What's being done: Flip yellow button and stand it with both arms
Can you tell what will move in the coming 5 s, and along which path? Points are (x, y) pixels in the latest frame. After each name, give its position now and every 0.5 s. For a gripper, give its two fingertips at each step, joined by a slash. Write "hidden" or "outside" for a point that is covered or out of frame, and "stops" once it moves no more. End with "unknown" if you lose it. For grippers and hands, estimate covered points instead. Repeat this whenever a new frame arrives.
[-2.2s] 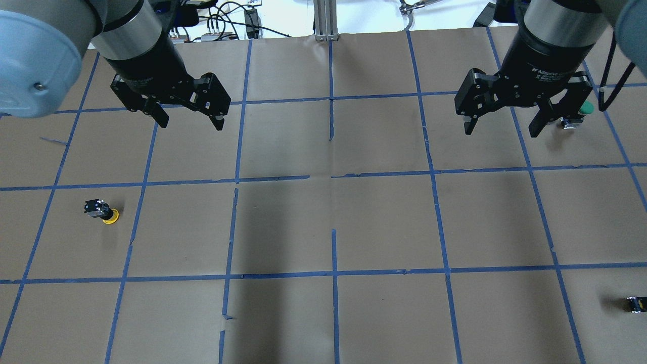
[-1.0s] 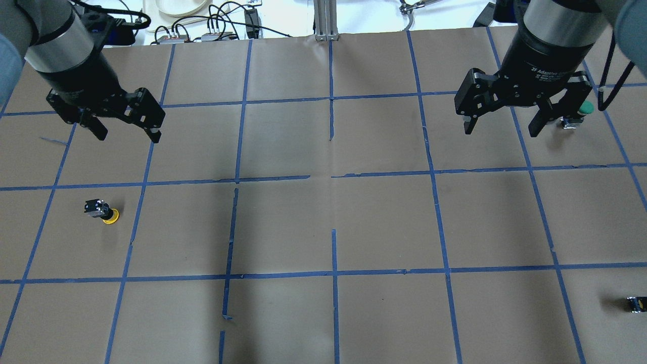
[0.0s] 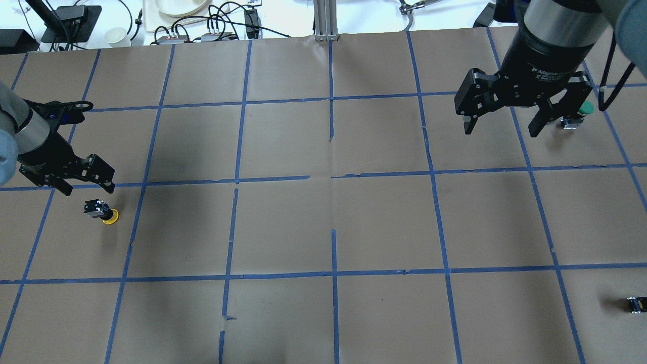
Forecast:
yellow push button: (101, 211) (101, 211) (101, 211) (104, 209) (128, 196) (185, 168) (224, 150) (260, 132) (300, 102) (310, 92) (320, 82)
robot's left gripper: (71, 193)/(111, 190) (68, 200)/(105, 195) (78, 207)/(113, 202) (89, 207)/(106, 205) (109, 198)/(123, 196) (174, 169)/(183, 163) (215, 150)/(219, 140) (249, 141)/(248, 130) (298, 105)/(292, 94) (310, 92)/(302, 78) (310, 92)/(302, 77)
robot's right gripper: (469, 130)/(528, 133) (470, 123)/(529, 126) (469, 121)/(527, 124) (469, 128)/(527, 132) (472, 125)/(531, 135) (462, 110)/(512, 137) (423, 83)/(454, 126) (398, 70)/(418, 116) (379, 74)/(397, 120) (369, 60)/(388, 109) (349, 47)/(370, 99)

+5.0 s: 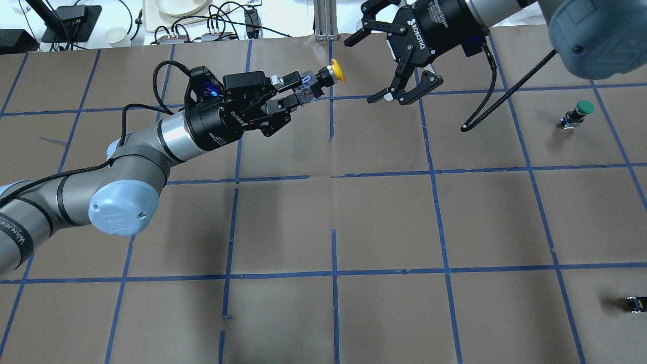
yellow push button: (320, 82) (321, 82) (321, 83) (321, 82) (321, 82) (319, 81) (332, 76) (392, 89) (458, 107) (526, 142) (557, 159)
robot's left gripper: (310, 92)/(302, 77) (312, 93)/(304, 78) (312, 93)/(304, 79) (312, 94)/(304, 79) (312, 94)/(304, 79) (313, 98)/(300, 76) (311, 105)/(292, 71) (309, 110)/(309, 77) (287, 100)/(308, 73) (253, 110)/(292, 91) (174, 107)/(224, 101)
robot's right gripper: (348, 47)/(369, 99) (332, 44)/(353, 96) (323, 47)/(344, 95) (324, 56)/(340, 94) (327, 66)/(337, 89) (325, 64)/(334, 87) (336, 59)/(345, 82) (401, 61)/(411, 81) (460, 88)/(474, 104) (529, 129)/(543, 142) (563, 144)/(578, 157)

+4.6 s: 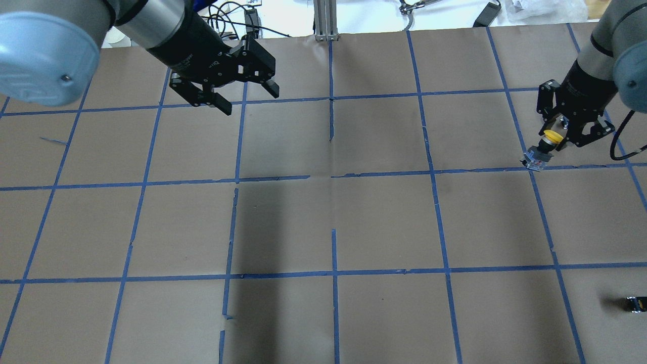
yellow push button: (543, 150) (561, 161) (578, 168) hidden hidden hidden hidden hidden hidden hidden (605, 197)
robot's left gripper: (237, 110)/(279, 94) (167, 108)/(217, 105) (172, 111)/(218, 113) (162, 108)/(210, 106) (158, 111)/(206, 108) stops
robot's right gripper: (542, 134)/(556, 147) (564, 145)/(579, 158) (579, 151)/(595, 163) (600, 158)/(616, 169) (604, 165)/(620, 176) (607, 170)/(623, 181) (604, 173)/(620, 185) (604, 175)/(620, 186) (602, 178)/(624, 193) (608, 169)/(641, 190) (608, 148)/outside

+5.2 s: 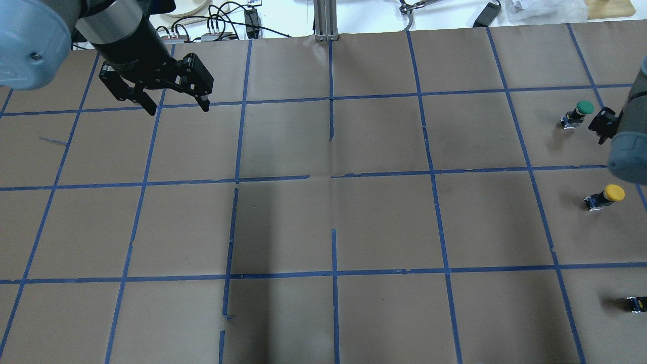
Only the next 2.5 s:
robot's right gripper: (605, 141)/outside (565, 123)/(614, 145) (481, 131)/(534, 150) (474, 142)/(532, 153) (481, 147)/(541, 153) (467, 144)/(526, 148)

